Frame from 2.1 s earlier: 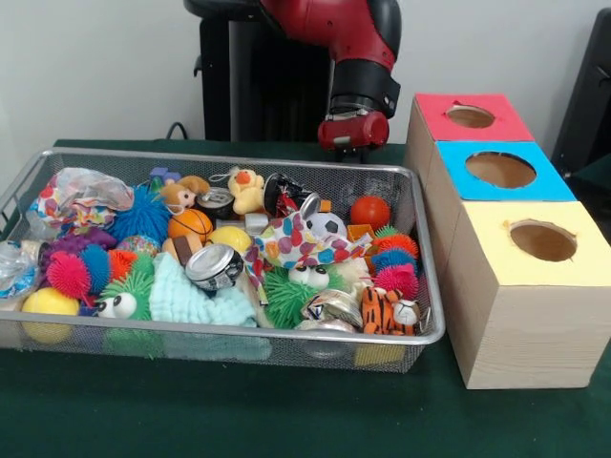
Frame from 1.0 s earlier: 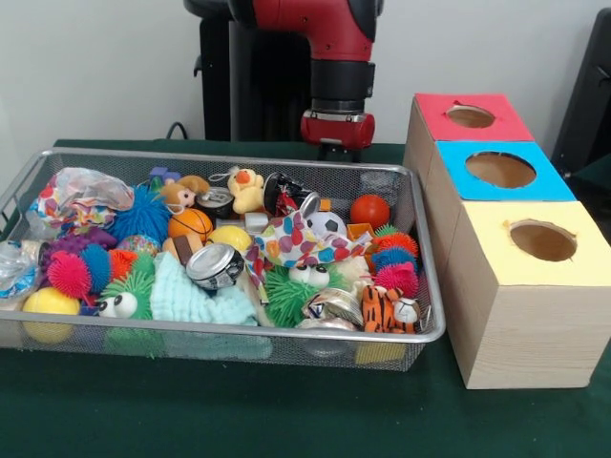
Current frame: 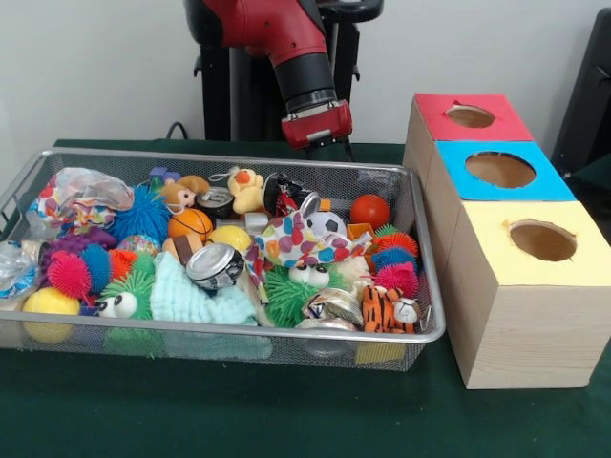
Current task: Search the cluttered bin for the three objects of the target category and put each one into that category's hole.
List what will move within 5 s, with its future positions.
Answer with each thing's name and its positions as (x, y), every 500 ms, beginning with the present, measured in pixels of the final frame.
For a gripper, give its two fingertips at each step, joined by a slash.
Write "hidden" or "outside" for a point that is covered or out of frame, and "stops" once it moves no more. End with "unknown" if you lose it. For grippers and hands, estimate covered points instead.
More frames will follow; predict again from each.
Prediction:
robot gripper: (313, 181)/(354, 171) (313, 181)/(355, 170) (313, 181)/(355, 170) (313, 181)/(355, 170) (312, 181)/(354, 170) (313, 181)/(354, 172) (313, 180)/(353, 176) (313, 179)/(352, 179) (312, 170)/(349, 176) (319, 107)/(347, 118) (338, 49)/(365, 56)

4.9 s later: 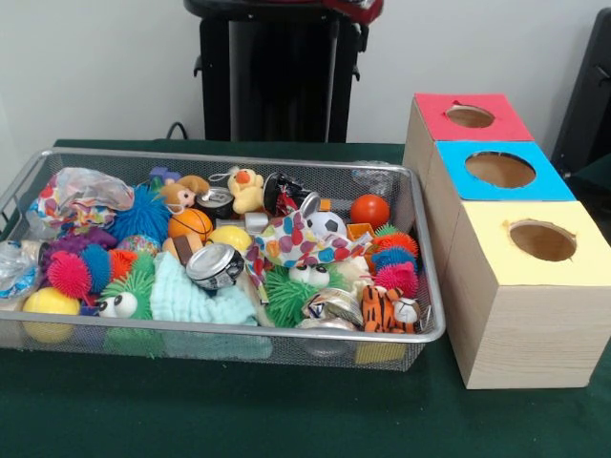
robot gripper: (336, 46)/(362, 52) (346, 60)/(376, 68) (375, 101)/(405, 107) (379, 112)/(406, 117) (390, 135)/(418, 134) (404, 158)/(430, 149) (407, 161)/(432, 151) (407, 161)/(432, 151) (406, 161)/(432, 151) (404, 161)/(430, 152) (400, 164)/(426, 153)

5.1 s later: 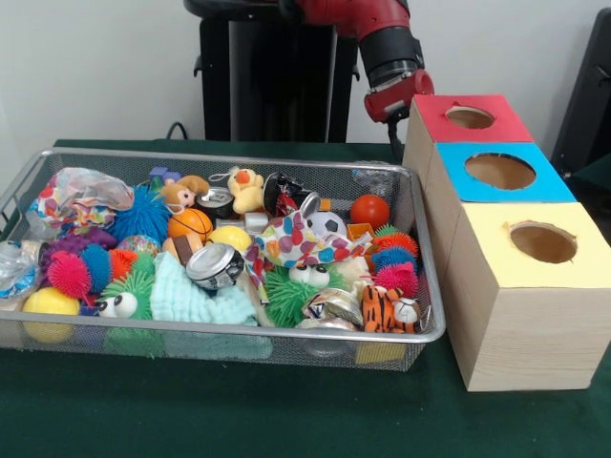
crushed clear plastic bottle: (371, 177) (367, 172) (358, 173) (352, 180) (352, 180) (351, 181) (349, 183) (349, 189) (359, 195) (367, 193) (371, 193)
robot gripper: (399, 164)/(426, 154) (382, 166)/(412, 158) (372, 165)/(403, 159) (360, 165)/(392, 162) (356, 165)/(388, 162) (353, 165)/(385, 163) (348, 166)/(381, 164) (342, 173)/(374, 167) (335, 182)/(366, 174) (338, 186)/(360, 178) (341, 187)/(353, 183)

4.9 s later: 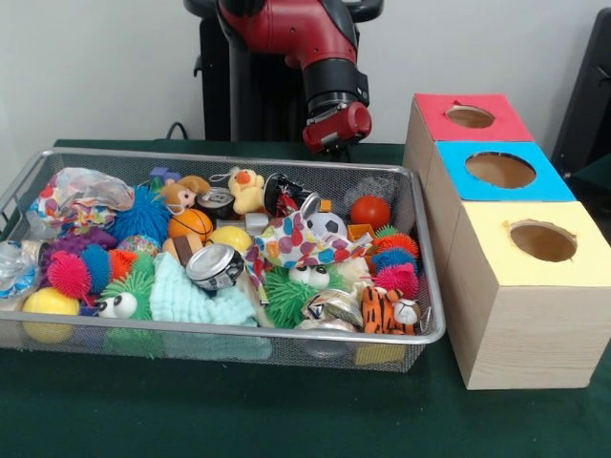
robot gripper: (342, 186)/(354, 181) (341, 189)/(350, 185) (340, 188)/(350, 184) (342, 180)/(350, 177) (336, 160)/(343, 162) (345, 100)/(353, 103) (362, 97)/(369, 99) (370, 110)/(378, 112) (379, 145)/(386, 144) (388, 174)/(395, 171) (393, 188)/(401, 184)

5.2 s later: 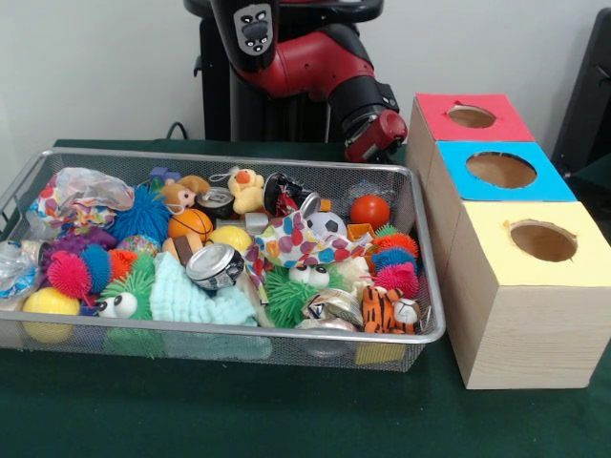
crushed clear plastic bottle: (368, 197) (368, 197) (368, 197) (368, 197) (368, 197) (368, 197) (368, 197) (368, 197) (366, 198) (358, 206) (353, 210)
wire mesh bin of toys: (218, 256) (218, 256) (218, 256) (218, 256) (218, 256) (218, 256) (218, 256) (218, 256) (217, 257) (210, 265) (206, 270)
robot gripper: (394, 189)/(402, 185) (395, 189)/(403, 185) (394, 189)/(403, 185) (391, 188)/(404, 181) (386, 186)/(405, 176) (383, 182)/(404, 172) (382, 179)/(403, 170) (381, 178)/(402, 169) (371, 183)/(390, 173) (352, 196)/(368, 182) (345, 201)/(358, 186)

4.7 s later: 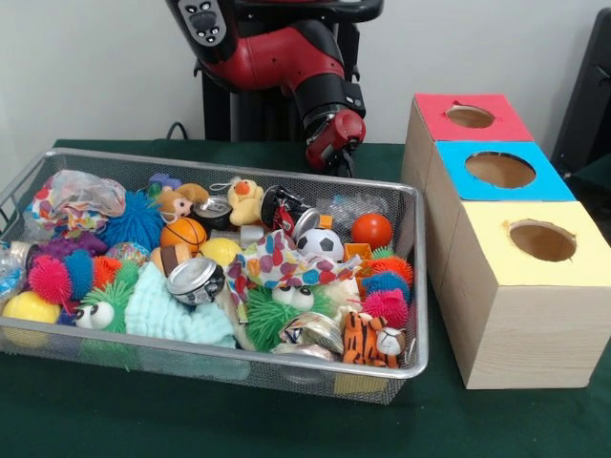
robot gripper: (346, 201)/(359, 186) (345, 201)/(358, 186) (345, 201)/(358, 186) (344, 198)/(358, 184) (339, 148)/(355, 150) (346, 100)/(366, 111) (360, 76)/(383, 91) (370, 72)/(393, 90) (380, 104)/(405, 122) (375, 133)/(401, 148) (368, 132)/(396, 149)

